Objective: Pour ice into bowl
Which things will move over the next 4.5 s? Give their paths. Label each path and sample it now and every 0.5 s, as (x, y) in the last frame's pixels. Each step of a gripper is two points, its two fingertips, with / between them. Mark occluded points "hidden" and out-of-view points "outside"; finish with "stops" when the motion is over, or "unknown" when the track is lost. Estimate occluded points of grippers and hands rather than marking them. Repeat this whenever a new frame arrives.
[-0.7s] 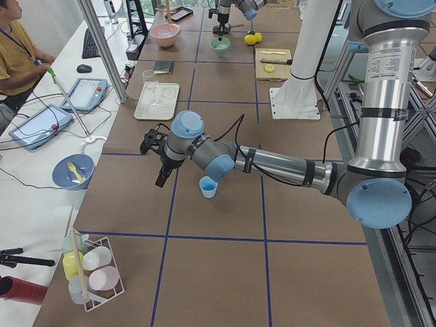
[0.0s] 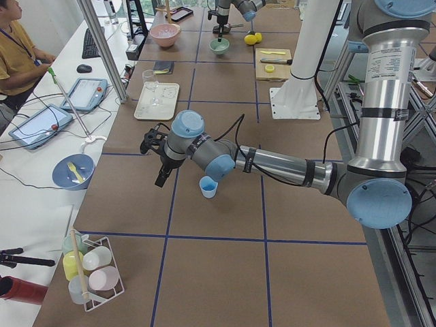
robot's left gripper: (159, 184)/(169, 165) (159, 184)/(169, 165) (162, 188)/(172, 169) (178, 207)/(187, 187) (189, 219)/(196, 197) (192, 223)/(198, 201) (183, 217)/(191, 196) (177, 209)/(186, 188) stops
robot's right gripper: (220, 45)/(220, 45) (219, 45)/(220, 42) (216, 26)/(217, 22) (215, 8)/(215, 4) (217, 7)/(218, 2) (217, 7)/(217, 2) (216, 8)/(216, 3) stops

